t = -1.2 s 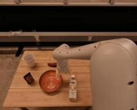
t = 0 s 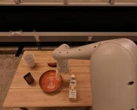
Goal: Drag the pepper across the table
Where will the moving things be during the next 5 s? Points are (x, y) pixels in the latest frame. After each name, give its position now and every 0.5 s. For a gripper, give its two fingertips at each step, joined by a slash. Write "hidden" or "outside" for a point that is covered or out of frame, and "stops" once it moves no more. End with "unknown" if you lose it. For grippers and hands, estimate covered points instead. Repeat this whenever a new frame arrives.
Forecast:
dark red pepper: (54, 65) (54, 65) (54, 65) (54, 65) (54, 65) (54, 65) (54, 65) (54, 65) (54, 65) (55, 64) (57, 63)
robot's right gripper: (57, 78)/(70, 75) (57, 78)/(70, 75) (57, 78)/(70, 75) (57, 77)/(70, 73) (56, 70)/(66, 65) (55, 68)/(64, 62) (56, 68)/(65, 62) (55, 68)/(63, 61) (55, 68)/(62, 62) (59, 66)/(60, 65) (59, 65)/(59, 65)

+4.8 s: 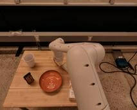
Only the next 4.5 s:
dark red pepper: (58, 63) (55, 63) (53, 63) (56, 64) (59, 65) (62, 65) (68, 64) (74, 64) (76, 65) (77, 65)
robot's right gripper: (59, 66)/(60, 65) (57, 65)/(57, 64) (55, 66)/(55, 65) (57, 68)/(57, 67) (62, 69)/(63, 68) (66, 68)/(67, 67) (68, 68)/(73, 64) (70, 69)/(80, 63) (73, 70)/(84, 65) (71, 70)/(83, 64)

